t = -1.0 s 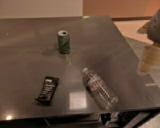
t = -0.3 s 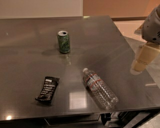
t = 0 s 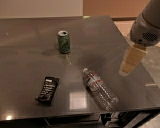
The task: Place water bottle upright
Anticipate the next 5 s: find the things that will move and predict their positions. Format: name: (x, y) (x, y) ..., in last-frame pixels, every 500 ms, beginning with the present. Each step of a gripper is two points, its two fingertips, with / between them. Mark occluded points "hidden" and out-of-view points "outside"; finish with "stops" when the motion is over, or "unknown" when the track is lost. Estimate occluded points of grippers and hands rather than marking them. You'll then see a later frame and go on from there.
clear plastic water bottle: (100, 89) (100, 89) (100, 89) (100, 89) (100, 89) (100, 89) (100, 89) (101, 87) (100, 84) (98, 74) (96, 63)
robot gripper: (123, 74)/(128, 36) (106, 76)/(120, 43) (93, 78)/(113, 49) (87, 83)/(110, 57) (84, 87)/(109, 62) (83, 88)/(107, 67) (84, 89)/(104, 71) (89, 85)/(98, 76) (88, 81)/(97, 73) (86, 72)/(95, 63) (84, 63)/(93, 54)

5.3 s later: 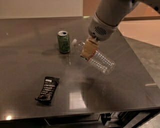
clear plastic water bottle: (94, 57) (92, 53) (90, 49) (89, 46) (90, 46) (91, 46) (93, 48) (95, 51) (96, 53) stops
robot gripper: (83, 57)/(92, 48) (82, 53)/(89, 43) (81, 49)/(87, 38) (80, 46)/(87, 34) (83, 46)/(90, 34) (85, 46)/(93, 34) (89, 49)/(97, 37) (92, 51)/(100, 40) (93, 53)/(100, 43) stops

